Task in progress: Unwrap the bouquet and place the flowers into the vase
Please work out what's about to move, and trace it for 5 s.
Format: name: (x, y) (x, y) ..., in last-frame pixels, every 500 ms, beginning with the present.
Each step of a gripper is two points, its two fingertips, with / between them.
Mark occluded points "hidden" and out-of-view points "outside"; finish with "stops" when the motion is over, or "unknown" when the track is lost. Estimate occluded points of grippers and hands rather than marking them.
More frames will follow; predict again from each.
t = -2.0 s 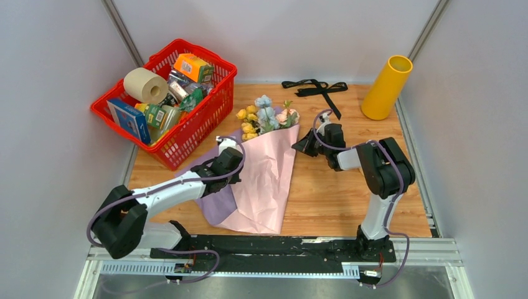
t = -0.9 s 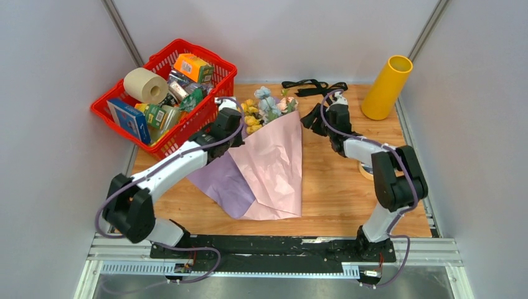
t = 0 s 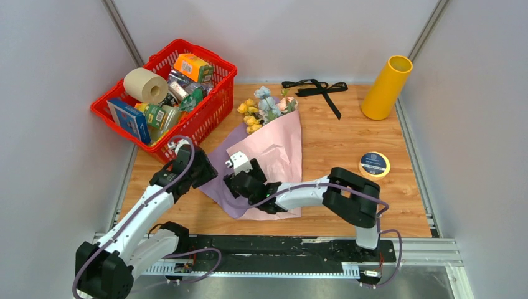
purple and pink wrapping paper: (253, 168) (253, 168) (255, 168) (257, 167) (267, 166) (279, 165) (283, 167) stops
robot's left gripper: (205, 177)/(216, 171) (202, 179)/(213, 172) (204, 180)/(214, 174) (210, 182)/(220, 177) (217, 187)/(227, 182) (214, 184)/(224, 178) (213, 177)/(223, 172) (214, 179)/(224, 174) (208, 177)/(218, 172) (211, 174)/(222, 169) (200, 166)/(212, 162)
robot's right gripper: (235, 181)/(253, 171) (245, 177)/(258, 168) (259, 164)/(260, 164) (291, 150)/(291, 150) (318, 161)/(328, 163) (323, 144)/(336, 149) (296, 157)/(308, 157) (277, 168)/(295, 165) (268, 158)/(288, 156) (263, 151)/(283, 150) (259, 173)/(275, 160)

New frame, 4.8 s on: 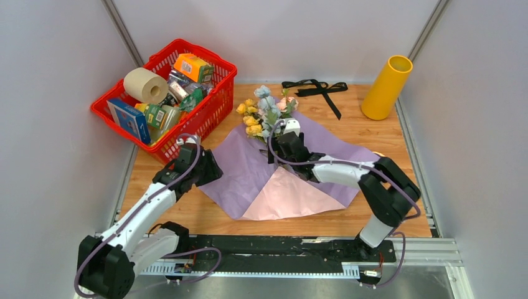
purple and pink wrapping paper: (284, 167) (284, 167) (284, 167) (286, 164) (289, 156) (287, 152) stops
yellow flower stem: (263, 139) (263, 139) (263, 139) (264, 137) (267, 130) (268, 126) stops
blue flower stem: (273, 136) (273, 136) (273, 136) (274, 135) (277, 128) (278, 124) stops
pale pink flower stem: (276, 146) (276, 146) (276, 146) (276, 145) (276, 138) stops
peach pink flower stem: (283, 138) (283, 138) (283, 138) (283, 137) (285, 130) stops
robot's left gripper: (210, 177)/(221, 172) (185, 152)/(198, 147) (174, 152)/(188, 147) (173, 152)/(187, 147) (173, 152)/(187, 147) (173, 152)/(187, 147) (181, 152)/(196, 149) (184, 153)/(198, 151) (184, 153)/(199, 151) (184, 153)/(199, 151) (195, 155)/(208, 154)
robot's right gripper: (269, 153)/(289, 150) (247, 202)/(255, 180) (243, 226)/(244, 204) (240, 209)/(241, 203) (243, 191)/(244, 187) (231, 196)/(234, 181) (257, 165)/(268, 150) (277, 151)/(283, 147) (283, 151)/(288, 149) (287, 154)/(292, 153) (283, 172)/(287, 169)

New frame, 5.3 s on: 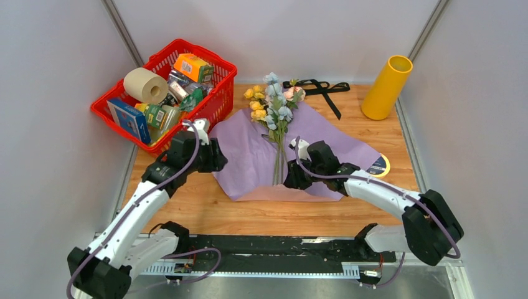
purple and pink wrapping paper: (285, 152) (285, 155) (285, 164) stops
yellow flower stem: (268, 126) (268, 126) (268, 126) (268, 126) (268, 126) (268, 126) (268, 126) (268, 126) (265, 126) (260, 135) (257, 145)
robot's left gripper: (216, 161)/(227, 161) (248, 188)/(258, 191) (248, 208)/(257, 209) (249, 209)/(259, 211) (239, 164)/(252, 168) (208, 154)/(226, 160) (209, 161)/(226, 168) (203, 161)/(220, 167) (193, 158)/(211, 163) stops
robot's right gripper: (283, 186)/(287, 184) (288, 201)/(293, 200) (293, 197)/(298, 197) (296, 204)/(300, 204) (297, 183)/(306, 183) (273, 138)/(282, 135) (271, 138)/(276, 135) (274, 139)/(277, 136) (273, 136)/(273, 136) (267, 133)/(267, 133) (262, 162)/(267, 159)

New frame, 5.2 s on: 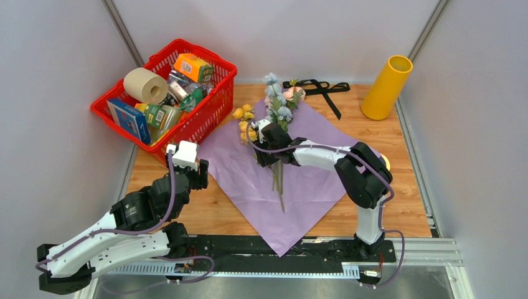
yellow flower stem: (257, 147) (257, 145) (295, 96) (362, 32) (413, 9) (420, 13) (405, 30) (398, 39) (400, 42) (401, 45) (402, 46)
robot's right gripper: (259, 161)/(266, 157) (262, 158)/(263, 158) (281, 109)/(282, 109) (374, 31)/(375, 31) outside (423, 8)/(423, 8) (399, 42)/(410, 43) (400, 31)/(421, 35) (340, 93)/(355, 96) (289, 137)/(301, 138) (279, 136)/(288, 135)

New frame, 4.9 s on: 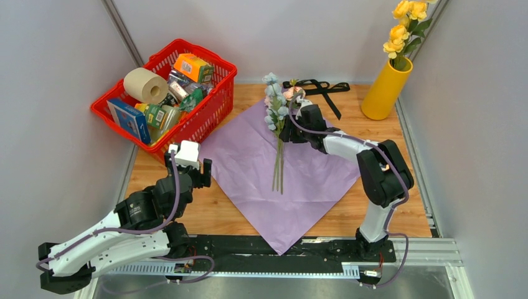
blue flower stem: (278, 124) (278, 124) (276, 123) (277, 117) (281, 107) (326, 68) (395, 41) (430, 24) (428, 18) (416, 32) (409, 47)
robot's right gripper: (280, 136)/(290, 136) (277, 137)/(284, 137) (278, 139)/(282, 139) (280, 134)/(281, 134) (284, 128)/(284, 128) (312, 88)/(312, 88) (403, 43)/(404, 43) (447, 10)/(448, 10) (431, 11)/(431, 11) (418, 30)/(418, 30) (404, 55)/(406, 55)

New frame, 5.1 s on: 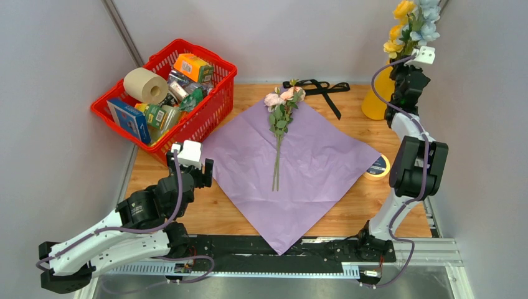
pale pink flower stem: (276, 134) (276, 134) (276, 134) (276, 134) (276, 134) (276, 134) (276, 133) (274, 128) (273, 124) (288, 105) (341, 56)
robot's left gripper: (189, 156)/(211, 161) (189, 156)/(211, 161) (190, 156)/(212, 161) (212, 147)/(236, 154) (226, 144)/(244, 146) (232, 149)/(248, 152) (231, 146)/(247, 150) stops
robot's right gripper: (402, 57)/(406, 57) (390, 68)/(407, 75) (343, 101)/(364, 108) (312, 137)/(327, 142) (278, 142)/(287, 144) (272, 133)/(279, 133) (274, 132)/(280, 133) (277, 133)/(277, 133) (270, 123)/(270, 123) (275, 110)/(275, 110) (324, 56)/(324, 56)

